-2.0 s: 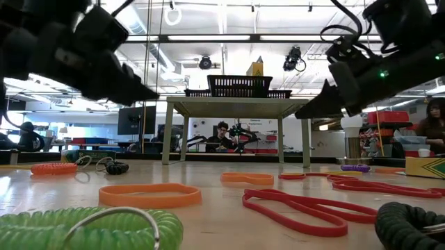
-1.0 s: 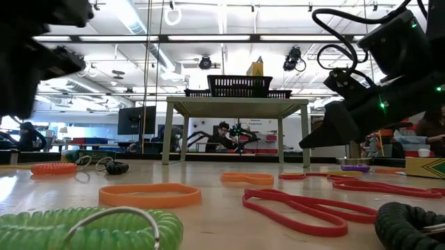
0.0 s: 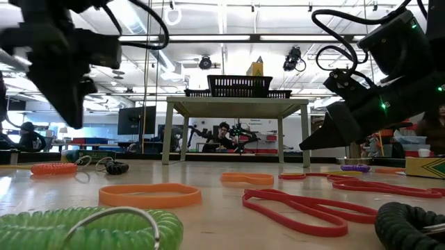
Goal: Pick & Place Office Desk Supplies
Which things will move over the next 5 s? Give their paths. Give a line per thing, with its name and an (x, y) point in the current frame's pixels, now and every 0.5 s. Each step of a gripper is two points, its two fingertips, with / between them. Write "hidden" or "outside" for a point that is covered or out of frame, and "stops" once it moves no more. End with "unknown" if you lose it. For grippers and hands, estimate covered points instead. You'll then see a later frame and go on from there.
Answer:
orange spiral coil keychain: (54, 169) (47, 169) (58, 164) (189, 61) (225, 97) (233, 95) (247, 82) (275, 40) (273, 51) hidden hidden
robot's left gripper: (74, 129)/(69, 127) (70, 165)/(55, 168) (70, 154)/(68, 154) (183, 68)/(183, 67) (214, 102)/(215, 101) (229, 97)/(230, 96) (227, 98)/(229, 97) (219, 76)/(223, 72) (226, 76)/(228, 71) (227, 76)/(228, 70) (226, 83)/(226, 78)
robot's right gripper: (300, 148)/(300, 148) (300, 148)/(300, 148) (300, 149)/(300, 149) (296, 144)/(296, 144) (265, 91)/(268, 95) (239, 87)/(248, 96) (250, 85)/(251, 85) (286, 24)/(287, 24) (271, 58)/(272, 59) (260, 88)/(263, 89) (265, 79)/(274, 81)

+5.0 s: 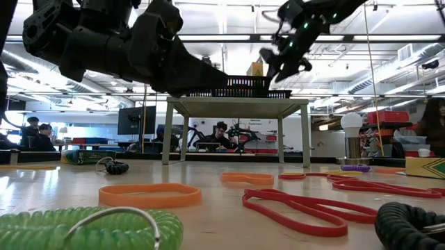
orange rubber band: (150, 195) (150, 195) (150, 195) (150, 195) (143, 172) (131, 134) (127, 100) (158, 81) (189, 62) hidden hidden
robot's left gripper: (226, 83)/(226, 78) (210, 87)/(204, 81) (180, 96)/(174, 93) (172, 148)/(152, 150) (171, 183)/(156, 186) (158, 189)/(157, 189) (159, 68)/(159, 68) (185, 47)/(185, 47) (196, 52)/(196, 52) (208, 71)/(208, 71) (210, 88)/(212, 88)
robot's right gripper: (265, 79)/(274, 81) (295, 69)/(296, 69) (303, 82)/(303, 83) (306, 93)/(306, 94) stops

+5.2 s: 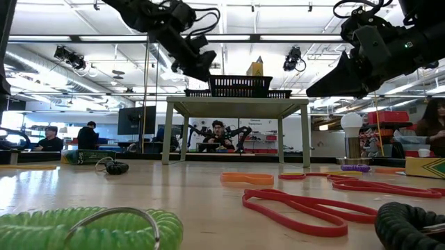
robot's left gripper: (207, 80)/(212, 80) (186, 60)/(188, 59) (161, 30)/(158, 28) (128, 64)/(120, 62) (93, 84)/(76, 79) outside outside outside outside outside (45, 24)/(44, 24)
robot's right gripper: (306, 93)/(306, 94) (306, 93)/(306, 94) (306, 93)/(306, 94) (306, 93)/(306, 93) (304, 91)/(304, 92) (306, 109)/(306, 110) stops

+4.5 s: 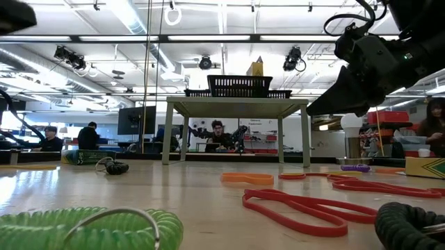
robot's left gripper: outside (45, 24)/(44, 24) (162, 50)/(162, 50) (193, 67)/(194, 67) (207, 93)/(207, 93) (204, 87)/(207, 88) (195, 56)/(196, 56) (186, 48)/(186, 48) (176, 50)/(175, 49) stops
robot's right gripper: (307, 112)/(307, 112) (307, 112)/(307, 112) (307, 112)/(307, 112) (306, 111)/(306, 111) (306, 111)/(306, 111) (306, 111)/(306, 111) (306, 111)/(306, 111) (306, 111)/(306, 111) (299, 96)/(299, 98) (306, 75)/(306, 76) (294, 75)/(294, 76)

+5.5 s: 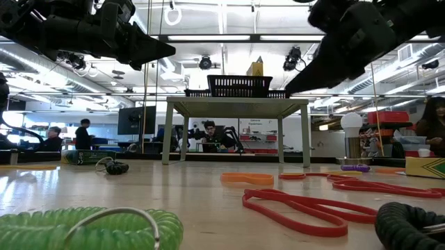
black spiral coil keychain: (414, 228) (414, 228) (414, 228) (414, 228) (429, 205) (370, 140) (292, 65) (245, 19) hidden hidden hidden
robot's right gripper: (287, 90)/(287, 91) (298, 120)/(294, 122) (432, 170)/(382, 174) (427, 180)/(370, 182) (417, 205)/(402, 204) (343, 17)/(339, 22) (255, 14)/(256, 16) (259, 40)/(260, 40) (257, 79)/(259, 80) (254, 87)/(259, 89) (278, 56)/(281, 57)

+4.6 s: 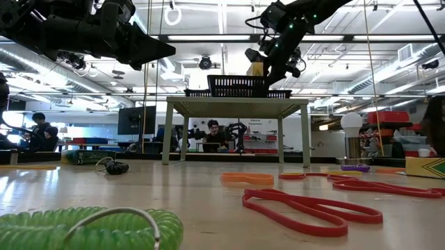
yellow and green crayon box: (88, 157) (88, 157) (88, 157) (88, 157) (88, 157) (88, 157) (89, 156) (92, 149) (105, 135) (158, 94) (203, 35)
robot's left gripper: (175, 51)/(175, 50) (175, 51)/(175, 50) (175, 51)/(175, 50) (176, 42)/(176, 41) (145, 61)/(145, 60) (96, 121)/(97, 123) (94, 146)/(98, 155) (88, 152)/(88, 153) (98, 113)/(98, 113) (142, 69)/(142, 69) (163, 3)/(163, 3)
robot's right gripper: (255, 86)/(262, 88) (284, 52)/(285, 53) (293, 62)/(293, 62) (297, 56)/(297, 56) (298, 57)/(298, 57) (298, 57)/(298, 57) (298, 58)/(298, 58) (298, 58)/(298, 58) (298, 58)/(298, 58) (284, 89)/(284, 91) (273, 55)/(263, 68)

